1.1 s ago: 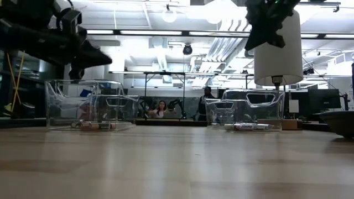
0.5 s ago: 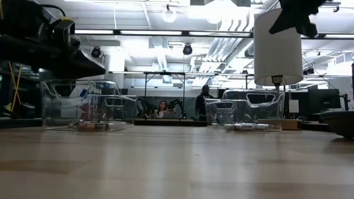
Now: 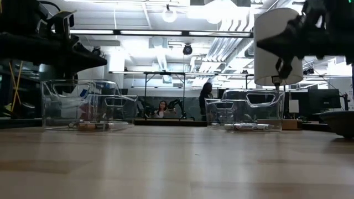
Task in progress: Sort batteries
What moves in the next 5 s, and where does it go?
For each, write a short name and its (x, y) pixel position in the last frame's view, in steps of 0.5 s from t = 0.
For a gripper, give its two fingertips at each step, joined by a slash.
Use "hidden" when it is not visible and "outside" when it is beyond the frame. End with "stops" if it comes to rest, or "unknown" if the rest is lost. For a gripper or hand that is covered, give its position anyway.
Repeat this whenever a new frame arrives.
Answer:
robot's left gripper: (107, 62)/(107, 62) (107, 63)/(107, 63) (97, 45)/(97, 45) (93, 31)/(93, 31) (94, 34)/(94, 34) (93, 32)/(93, 32) (76, 24)/(76, 24) (73, 32)/(73, 32) stops
robot's right gripper: (254, 41)/(254, 41) (264, 90)/(264, 90) (274, 109)/(274, 109) (271, 45)/(271, 45) (271, 49)/(271, 49) (272, 52)/(272, 52) (272, 52)/(271, 52) (272, 56)/(272, 56) stops

